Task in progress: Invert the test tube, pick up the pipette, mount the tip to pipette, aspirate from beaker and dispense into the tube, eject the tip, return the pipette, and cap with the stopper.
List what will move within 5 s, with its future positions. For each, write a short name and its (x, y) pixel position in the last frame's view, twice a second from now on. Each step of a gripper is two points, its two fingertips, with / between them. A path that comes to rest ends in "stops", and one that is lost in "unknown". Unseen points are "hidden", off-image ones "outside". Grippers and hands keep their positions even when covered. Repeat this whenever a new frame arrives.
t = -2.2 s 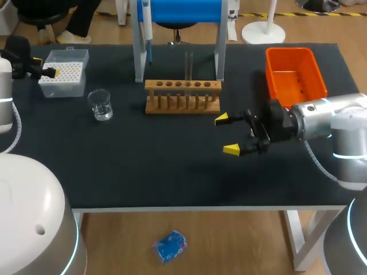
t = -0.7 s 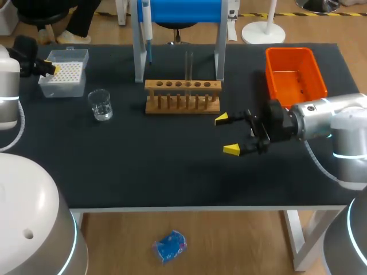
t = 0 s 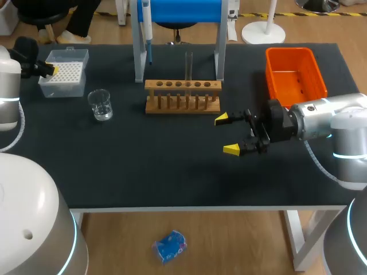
blue translucent pipette tip: hidden hidden hidden hidden (50, 72) (49, 69) (49, 66) (62, 69) (77, 74) (103, 81) (121, 84)
robot's left gripper: (53, 66)/(57, 69) (54, 67)/(56, 68) (54, 65)/(55, 66) (52, 63)/(53, 64) (52, 61)/(53, 62) (50, 58)/(51, 59) (50, 54)/(51, 55) (57, 55)/(59, 57) (78, 65)/(78, 67) (106, 72)/(106, 74) (126, 75)/(126, 77)
robot's right gripper: (221, 148)/(213, 124) (221, 148)/(213, 124) (221, 148)/(213, 124) (221, 148)/(213, 124) (221, 148)/(213, 124) (221, 148)/(213, 124) (221, 148)/(213, 124) (221, 148)/(213, 124) (221, 148)/(213, 124) (230, 150)/(223, 125) (218, 144)/(212, 119)

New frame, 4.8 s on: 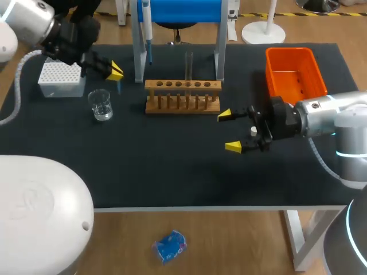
blue translucent pipette tip: (119, 84) (123, 85) (139, 87) (166, 92) (168, 96) (180, 103) (191, 110) (196, 111) stops
robot's left gripper: (121, 74)/(121, 76) (126, 75)/(126, 77) (141, 76)/(141, 78) (168, 83)/(168, 85) (171, 86)/(171, 88) (182, 96)/(183, 97) (196, 102)/(196, 104) (199, 102)/(199, 104) stops
robot's right gripper: (224, 146)/(217, 121) (218, 144)/(211, 119) (214, 141)/(208, 116) (200, 131)/(194, 107) (199, 131)/(193, 107) (199, 131)/(193, 107) (199, 131)/(193, 107) (196, 128)/(190, 105) (191, 123)/(187, 106) (188, 118)/(185, 108) (185, 117)/(183, 110)

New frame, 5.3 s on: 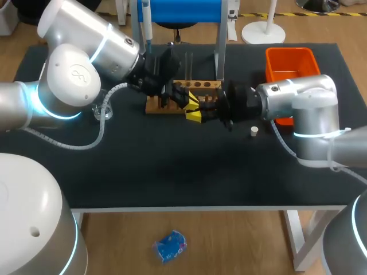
blue translucent pipette tip: (194, 113) (194, 113) (207, 118) (220, 123) (227, 125) (233, 126) stops
robot's left gripper: (198, 104)/(198, 106) (198, 100)/(199, 106) (190, 83)/(194, 106) (189, 83)/(194, 106) (190, 83)/(194, 106) (182, 75)/(190, 96) (148, 59)/(167, 75) (138, 40)/(161, 50) (142, 39)/(166, 48) (134, 28)/(160, 35) (131, 22)/(157, 26)
robot's right gripper: (184, 116)/(184, 114) (184, 115)/(183, 114) (191, 119)/(190, 118) (210, 127)/(210, 125) (226, 130)/(226, 128) stops

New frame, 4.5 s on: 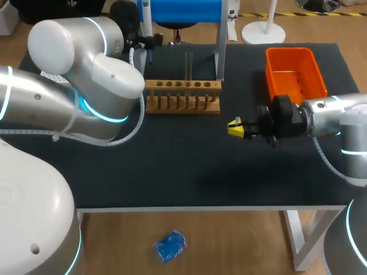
robot's left gripper: (134, 28)/(160, 35) (131, 22)/(157, 26) (135, 18)/(161, 21) (136, 18)/(162, 21) (141, 19)/(157, 20) (140, 17)/(157, 18) (139, 17)/(157, 18) (141, 17)/(155, 17) (143, 18)/(151, 18) (144, 15)/(151, 15) (143, 6)/(150, 6)

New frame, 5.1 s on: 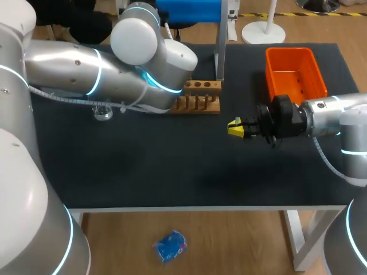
white and blue pipette: hidden hidden hidden (157, 17) (165, 28) (176, 36) (187, 44) (185, 45) (194, 49) (204, 56) (202, 55)
robot's left gripper: (142, 4)/(150, 4) (144, 2)/(151, 3) (145, 3)/(153, 3) (151, 7)/(159, 9) (164, 21)/(172, 24) (180, 31)/(186, 36) (189, 34)/(193, 40) (188, 35)/(190, 41) (198, 40)/(200, 46) (207, 46)/(209, 52) (206, 45)/(208, 51)

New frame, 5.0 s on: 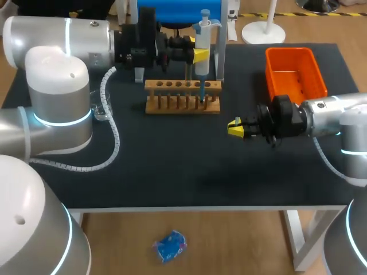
blue translucent pipette tip: (236, 127) (233, 125) (220, 122) (208, 118) (201, 114) stops
robot's right gripper: (226, 130)/(226, 128) (223, 129)/(223, 127) (207, 122)/(206, 121) (201, 121)/(200, 120) (191, 117)/(191, 115) (188, 114)/(188, 113) (190, 112)/(189, 110) stops

